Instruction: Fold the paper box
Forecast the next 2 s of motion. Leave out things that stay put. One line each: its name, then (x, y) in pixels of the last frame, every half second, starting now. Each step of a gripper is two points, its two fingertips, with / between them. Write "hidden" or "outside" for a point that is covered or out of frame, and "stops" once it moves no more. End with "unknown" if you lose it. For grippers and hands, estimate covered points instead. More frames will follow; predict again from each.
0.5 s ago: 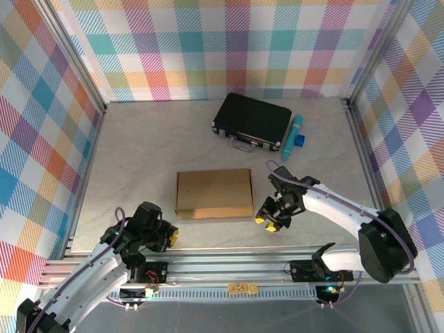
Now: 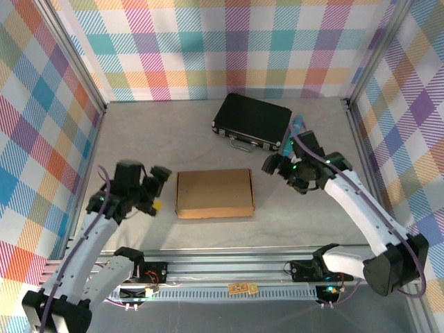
robot's left gripper: (161, 202)/(170, 177) (104, 188)/(128, 170) (119, 196)/(142, 186) (136, 171)/(159, 166) (139, 167)/(162, 164)
robot's right gripper: (266, 171)/(288, 184) (307, 172)/(335, 177) (299, 181)/(323, 183) (289, 163)/(312, 161) (292, 160)/(315, 159)

